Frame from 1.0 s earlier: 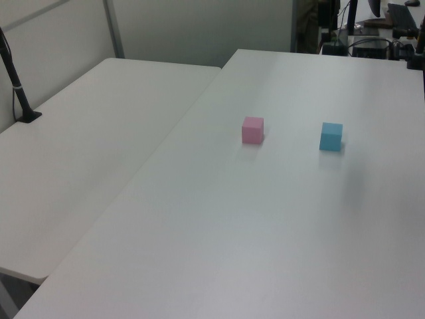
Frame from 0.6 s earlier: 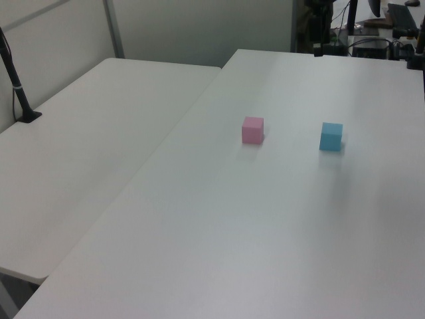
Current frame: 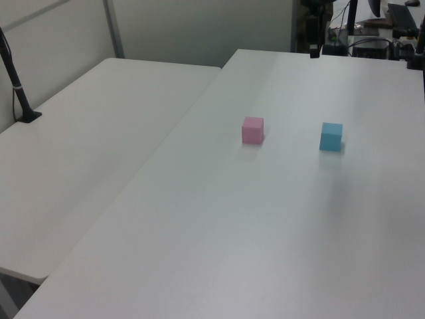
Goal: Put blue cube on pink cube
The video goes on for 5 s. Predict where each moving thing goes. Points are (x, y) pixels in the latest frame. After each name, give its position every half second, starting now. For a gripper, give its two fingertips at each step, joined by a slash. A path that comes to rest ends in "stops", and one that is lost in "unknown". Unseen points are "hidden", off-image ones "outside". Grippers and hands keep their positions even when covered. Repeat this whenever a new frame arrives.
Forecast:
gripper: (320, 45)/(315, 58) (311, 40)/(303, 53) (310, 49)/(301, 62) (308, 48)/(300, 62) (304, 47)/(296, 60) (304, 48)/(295, 61) (313, 37)/(302, 49) (316, 41)/(306, 54) (312, 53)/(305, 67) (316, 86)/(311, 103) (332, 101)/(332, 117)

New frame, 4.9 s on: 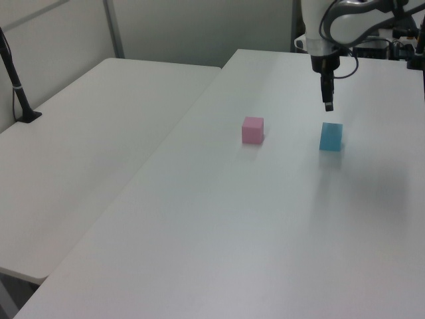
blue cube: (331, 137) (331, 137) (331, 137) (331, 134) (324, 103) (304, 84) (274, 93) (259, 101) (254, 111) (254, 115) (253, 115)
gripper: (330, 95)/(329, 111) (334, 118)/(336, 134) (334, 124)/(335, 140) (335, 128)/(335, 139) (331, 87)/(330, 97) (313, 71)/(311, 81) (279, 85)/(275, 95) (265, 92)/(260, 102) (261, 102)/(256, 112) (262, 105)/(255, 118) (260, 89)/(250, 104)

